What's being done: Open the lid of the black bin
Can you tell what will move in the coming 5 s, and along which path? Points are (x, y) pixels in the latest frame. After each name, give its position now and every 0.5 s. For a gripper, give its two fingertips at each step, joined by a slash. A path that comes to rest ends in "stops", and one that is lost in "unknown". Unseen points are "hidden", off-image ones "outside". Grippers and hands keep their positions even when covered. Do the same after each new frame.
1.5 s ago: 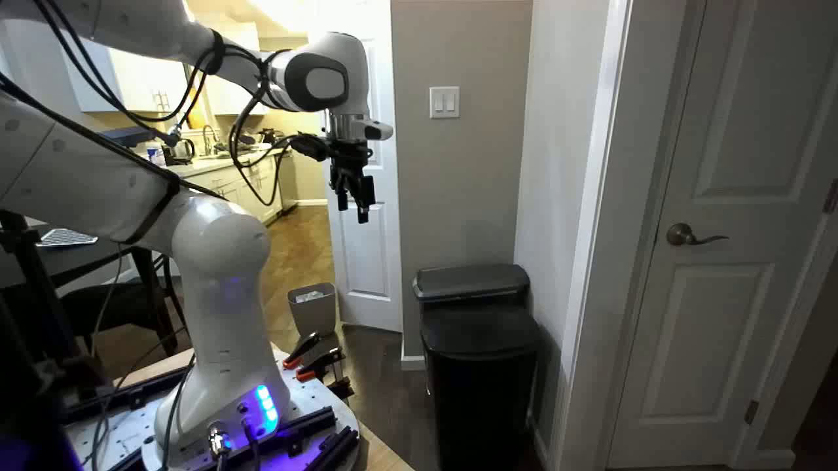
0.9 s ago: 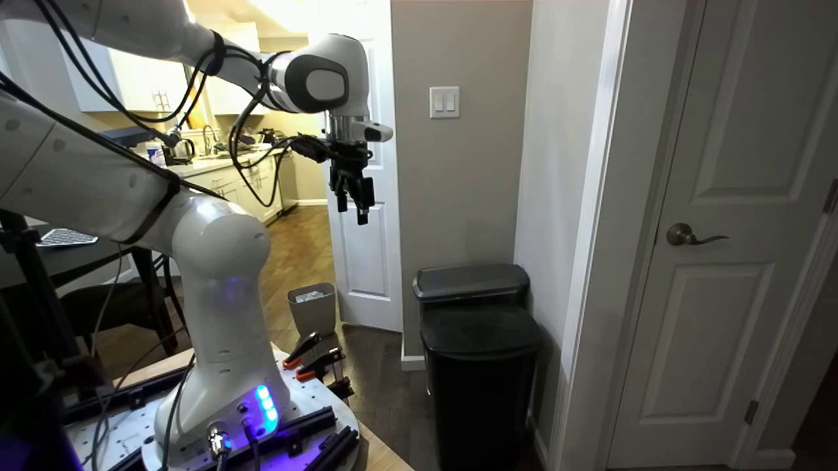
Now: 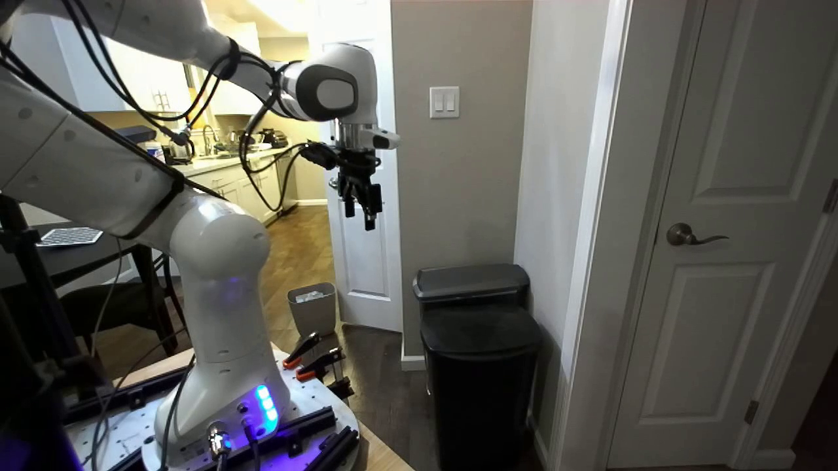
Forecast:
gripper: (370, 230)/(352, 219) (418, 241)/(399, 227) (444, 263)/(428, 244) (463, 283)/(449, 261) (468, 287)/(454, 266) (466, 291)/(453, 269) (476, 314)/(467, 290) (489, 336)/(482, 309) (496, 345)/(491, 318) (515, 348)/(509, 322) (514, 352)/(508, 326)

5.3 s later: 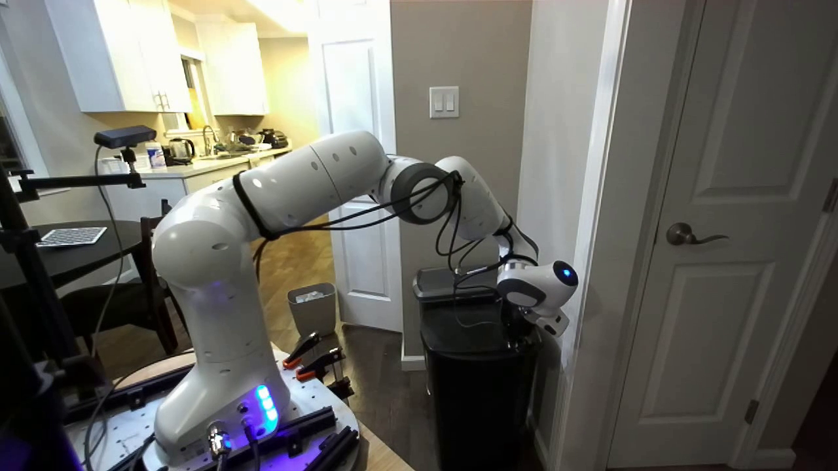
black bin lid: (479, 330) (479, 330) (479, 330) (479, 329) (477, 324) (476, 315) (476, 306) (475, 299) (475, 294) (475, 290) (475, 283)
gripper: (514, 352)/(508, 326) (511, 366)/(507, 339) (508, 364)/(507, 336) (502, 358)/(502, 330) (507, 345)/(503, 317) (507, 331)/(501, 303) (501, 314)/(493, 288) (482, 297)/(472, 274) (485, 290)/(474, 269) (488, 285)/(475, 265) (482, 268)/(469, 249)

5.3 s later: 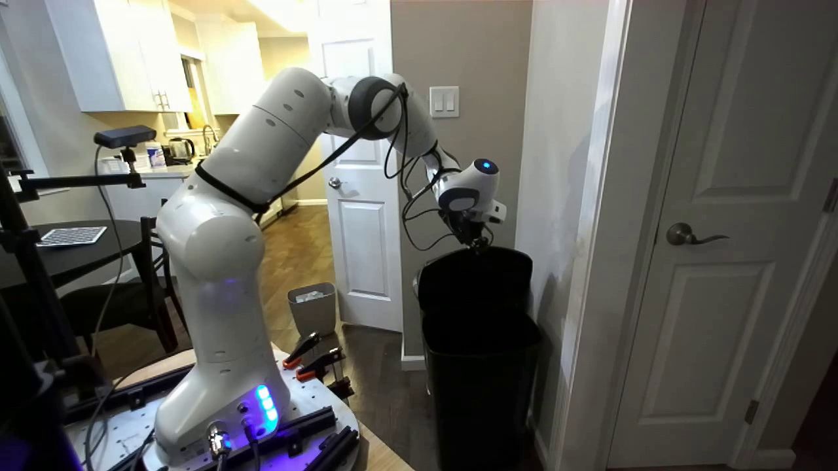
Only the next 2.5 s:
gripper: (475, 256)/(461, 239) (470, 253)/(456, 238) (474, 254)/(459, 241) (480, 257)/(465, 247) (434, 255)/(424, 247) (428, 255)/(417, 247)

